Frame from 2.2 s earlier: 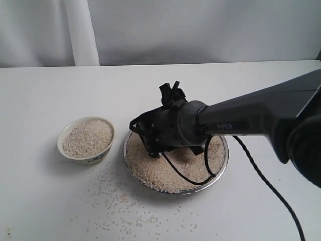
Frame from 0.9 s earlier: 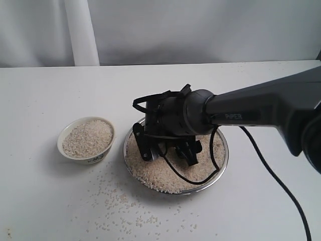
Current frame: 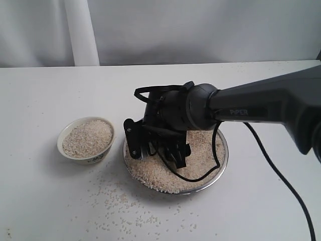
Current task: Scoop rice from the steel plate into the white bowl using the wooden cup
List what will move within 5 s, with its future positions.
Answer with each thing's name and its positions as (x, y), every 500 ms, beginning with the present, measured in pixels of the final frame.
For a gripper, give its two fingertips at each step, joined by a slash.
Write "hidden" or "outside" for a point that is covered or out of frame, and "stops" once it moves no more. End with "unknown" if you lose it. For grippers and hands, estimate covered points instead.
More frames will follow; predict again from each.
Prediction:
wooden cup: (163, 141) (161, 137) (161, 130) (153, 113) (145, 96) (128, 88) (89, 109) (96, 110) (102, 106) (107, 106) (105, 106)
robot's right gripper: (177, 155)/(169, 126) (174, 154)/(170, 125) (166, 153)/(169, 124) (171, 152)/(182, 124) (164, 113)/(179, 83) (117, 106)/(129, 75) (102, 121)/(100, 88) (109, 119)/(94, 90) (118, 113)/(98, 85) (125, 112)/(103, 86) (127, 111)/(104, 86)

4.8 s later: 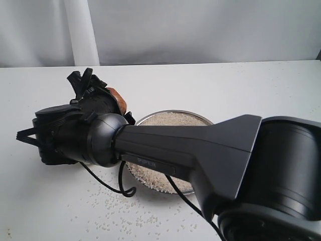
wooden cup: (109, 106) (98, 104) (97, 101) (95, 98) hidden (120, 68) (207, 111) (221, 119) (203, 137) (192, 146) (185, 148)
robot's right gripper: (127, 112)/(104, 86) (115, 109)/(90, 85) (99, 103)/(73, 79) (107, 100)/(81, 77) (112, 94)/(90, 65) (139, 93)/(141, 57) (214, 132)/(213, 101) (239, 128)/(227, 97) (227, 138)/(210, 110) (215, 144)/(199, 117) (206, 152)/(192, 124)

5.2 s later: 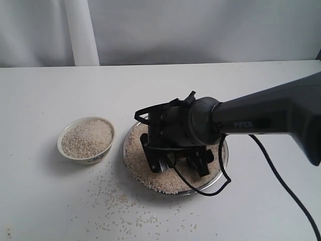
wooden cup: (182, 150) (174, 149) (167, 146) (162, 139) (163, 131) (153, 106) (117, 82) (94, 92) (103, 98) (97, 97) (99, 100)
robot's right gripper: (203, 155)/(190, 127) (193, 159)/(183, 129) (183, 159)/(179, 128) (171, 159)/(170, 129) (165, 155)/(173, 127) (151, 118)/(169, 90) (111, 95)/(126, 64) (105, 111)/(104, 80) (113, 108)/(100, 79) (111, 103)/(94, 75) (116, 103)/(97, 76)

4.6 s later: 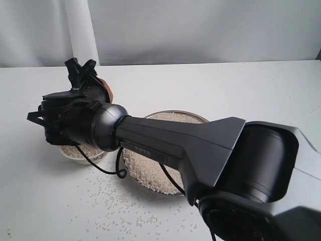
wooden cup: (96, 96) (100, 101) (104, 105) (107, 109) (94, 107) (88, 94) (95, 90) (103, 73) (172, 50) (255, 89) (262, 118)
robot's right gripper: (111, 103)/(94, 75) (118, 104)/(100, 77) (133, 113)/(114, 87) (124, 115)/(104, 90) (113, 111)/(87, 88) (106, 98)/(79, 74) (112, 95)/(85, 72) (102, 79)/(86, 42) (171, 85)/(189, 56) (239, 104)/(269, 90) (244, 137)/(274, 125)

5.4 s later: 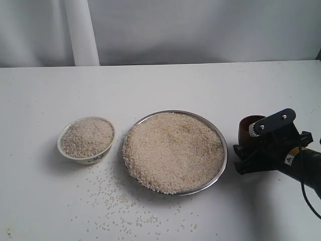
wooden cup: (257, 136) (258, 137) (261, 140) stops
robot's right gripper: (237, 148)/(265, 135) (238, 149)/(266, 137) (237, 146)/(271, 133) (238, 135)/(274, 121) (268, 70)/(303, 63) outside outside outside outside outside outside

